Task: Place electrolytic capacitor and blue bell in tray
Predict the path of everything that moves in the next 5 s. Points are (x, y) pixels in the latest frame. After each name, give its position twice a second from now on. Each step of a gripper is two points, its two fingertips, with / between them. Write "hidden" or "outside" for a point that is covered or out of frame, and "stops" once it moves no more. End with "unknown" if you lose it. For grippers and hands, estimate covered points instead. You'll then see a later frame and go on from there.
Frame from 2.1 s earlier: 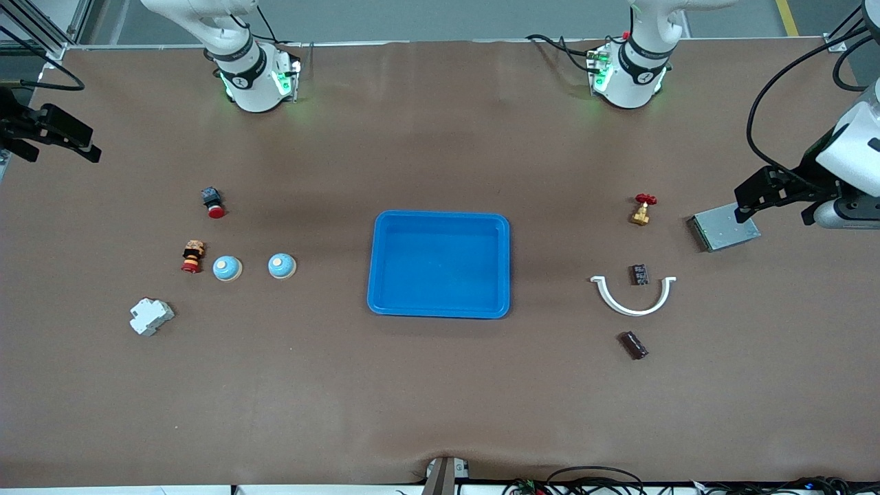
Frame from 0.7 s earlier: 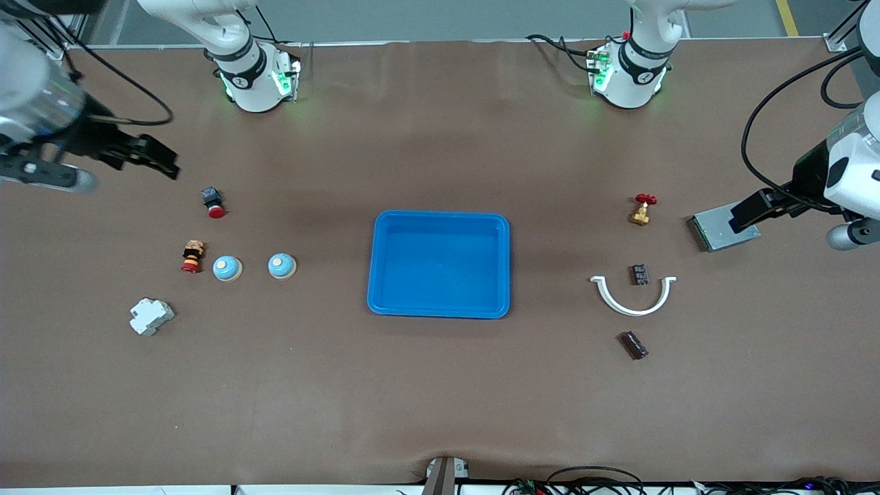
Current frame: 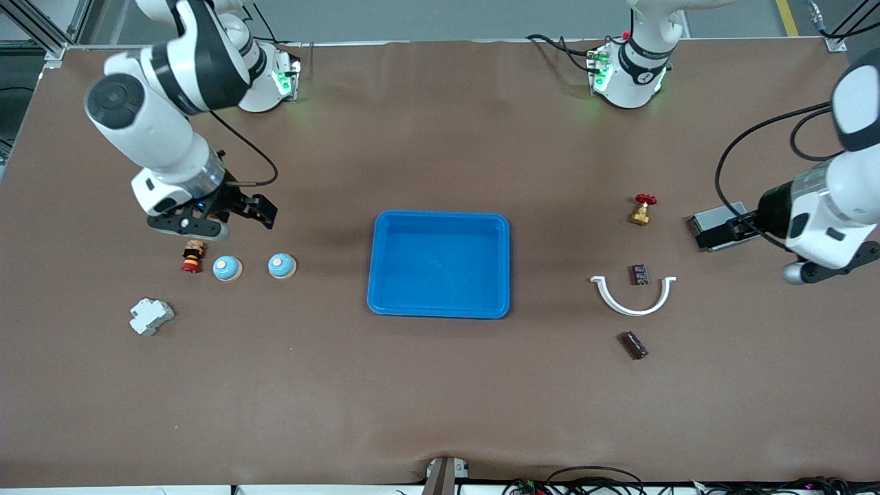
light blue bell: (282, 265) (282, 265) (282, 265) (282, 265) (282, 265) (282, 265) (282, 265) (282, 265) (294, 262) (340, 250) (385, 238)
robot's left gripper: (700, 243)/(742, 227) (666, 257)/(709, 245) (654, 268)/(695, 258) (649, 277)/(688, 267) (650, 285)/(689, 274) (646, 287)/(687, 277) (638, 295)/(677, 285) (619, 294)/(655, 282) (619, 293)/(655, 281) (628, 282)/(664, 271) (624, 277)/(659, 266)
robot's right gripper: (229, 219)/(270, 225) (246, 238)/(284, 242) (239, 262)/(274, 265) (247, 265)/(281, 268) (252, 264)/(286, 267) (266, 263)/(299, 266) (266, 265)/(299, 269) (269, 271)/(294, 272) (275, 270)/(298, 272) (336, 244)/(360, 250) (372, 234)/(395, 242)

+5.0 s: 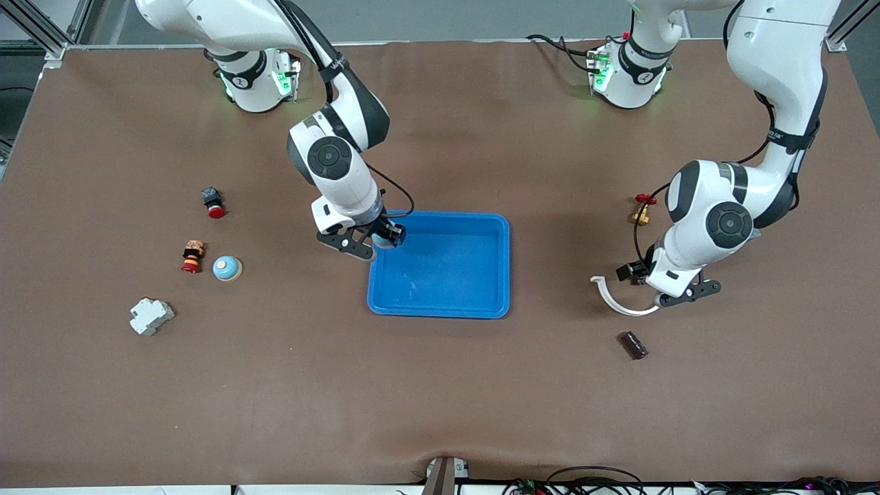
light blue bell: (386, 238) (395, 239) (401, 239) (407, 240) stops
short black electrolytic capacitor: (639, 275) (639, 275) (639, 275) (639, 275) (639, 275) (639, 275) (639, 275) (640, 277) (622, 276) (567, 267) (514, 259)
robot's left gripper: (624, 277)/(659, 266) (625, 273)/(660, 263) (627, 275)/(662, 266) (625, 276)/(659, 267) (623, 275)/(656, 266) (625, 275)/(652, 268) (632, 274)/(644, 270) (635, 281)/(647, 277) (636, 278)/(649, 273) (568, 263)/(580, 255) (519, 256)/(530, 247)
robot's right gripper: (372, 234)/(395, 242) (385, 234)/(408, 243) (397, 232)/(418, 241) (397, 237)/(418, 246) (395, 238)/(419, 249) (391, 237)/(422, 253) (358, 247)/(392, 263) (297, 255)/(334, 263) (242, 259)/(279, 261) (195, 267)/(232, 265) (197, 267)/(233, 265)

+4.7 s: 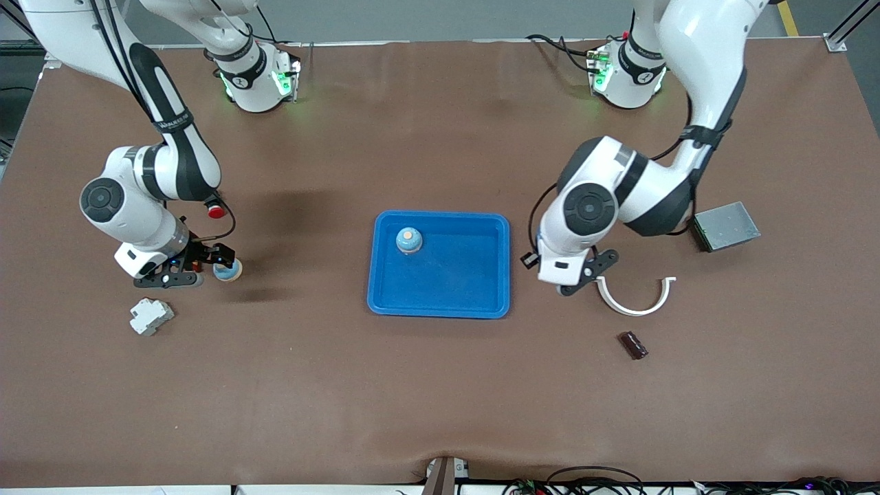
light blue bell: (227, 268) (227, 268) (227, 268) (228, 268) (236, 269) (243, 269) (271, 269) (321, 264) (367, 255) (382, 258) (393, 264)
short black electrolytic capacitor: (531, 260) (500, 258) (482, 256) (474, 253) (473, 251) (472, 249) (472, 247) hidden (481, 247) stops
robot's left gripper: (537, 256)/(549, 248) (504, 258)/(514, 248) (478, 257)/(487, 247) (477, 256)/(484, 245) (475, 252)/(482, 241) (475, 248)/(482, 238) (475, 248)/(481, 238) (466, 253)/(485, 228) (479, 255)/(503, 228) (509, 262)/(538, 236) (574, 267)/(611, 246)
robot's right gripper: (192, 268)/(229, 265) (200, 269)/(236, 266) (205, 273)/(240, 270) (207, 271)/(241, 268) (211, 270)/(240, 268) (216, 271)/(240, 269) (260, 271)/(283, 271) (311, 261)/(334, 266) (357, 248)/(380, 256) (376, 259)/(398, 268) (388, 263)/(410, 272)

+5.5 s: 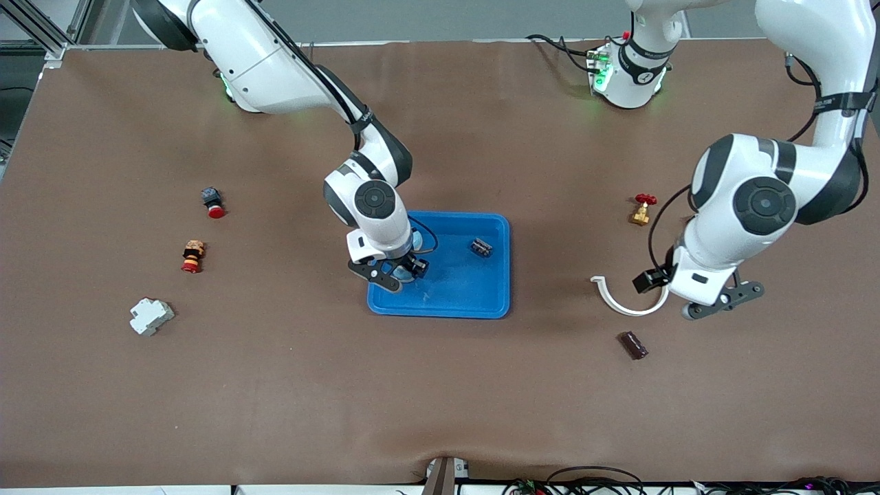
dark brown electrolytic capacitor: (633, 345) (633, 345) (633, 345) (633, 345) (633, 345) (633, 345) (633, 345) (633, 346) (625, 343) (590, 331) (555, 319)
robot's left gripper: (643, 288)/(683, 273) (651, 316)/(689, 301) (646, 338)/(678, 318) (636, 340)/(663, 317) (630, 346)/(655, 322) (627, 351)/(652, 328) (617, 353)/(642, 330) (628, 349)/(637, 340) (631, 351)/(639, 343) (625, 337)/(633, 328) (573, 322)/(580, 311)
robot's right gripper: (394, 264)/(416, 274) (397, 265)/(418, 276) (396, 264)/(419, 277) (394, 264)/(424, 280) (379, 264)/(412, 281) (306, 271)/(346, 282) (207, 285)/(252, 289) (117, 264)/(166, 267) (90, 237)/(142, 239) (61, 208)/(113, 211) (57, 207)/(110, 210)

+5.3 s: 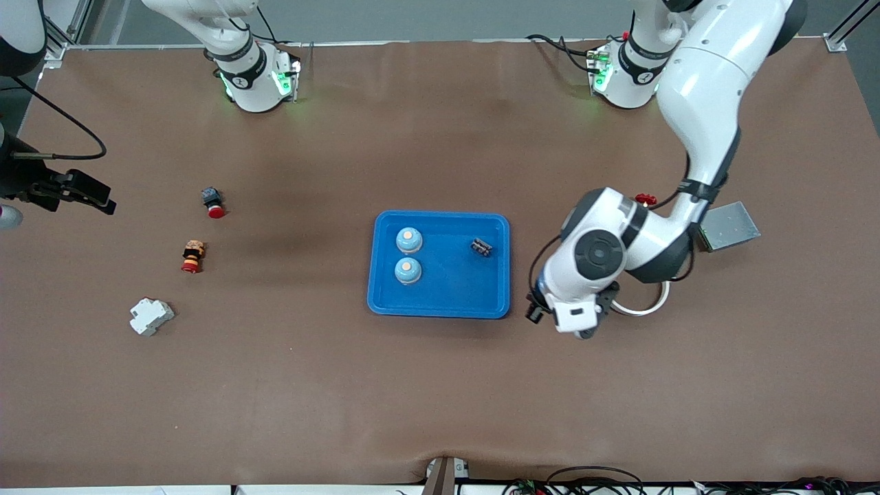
dark brown electrolytic capacitor: (535, 312) (509, 302) (484, 292) (472, 288) (472, 289) (473, 290) (473, 290) (474, 289) stops
robot's left gripper: (536, 308)/(543, 297) (498, 290)/(504, 280) (479, 284)/(485, 274) (477, 286)/(482, 276) (474, 285)/(479, 275) (475, 287)/(480, 277) (475, 288)/(480, 277) (470, 295)/(484, 268) (473, 302)/(491, 271) (514, 299)/(538, 268) (592, 288)/(625, 262)
robot's right gripper: (60, 207)/(112, 210) (61, 208)/(113, 210) (69, 210)/(122, 211) (66, 210)/(117, 213) (67, 210)/(117, 213) (64, 210)/(115, 213) (55, 205)/(107, 207) (51, 197)/(104, 199) (51, 196)/(104, 198) stops

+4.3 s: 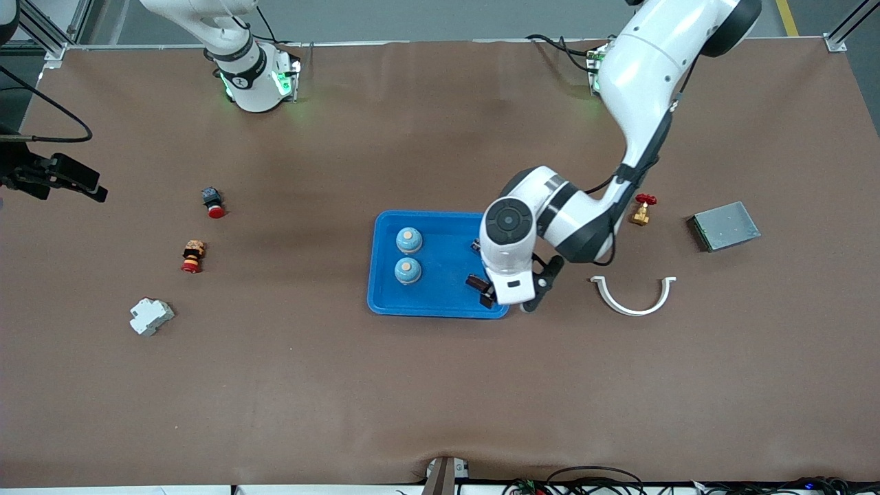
robot's left gripper: (494, 299)/(514, 267) (556, 293)/(586, 265) (633, 286)/(669, 265) (681, 288)/(720, 270) (698, 278)/(740, 258) (690, 276)/(735, 257) (681, 283)/(728, 266) (739, 263)/(791, 257) (774, 219)/(831, 214) (769, 211)/(828, 207) (761, 223)/(819, 219)

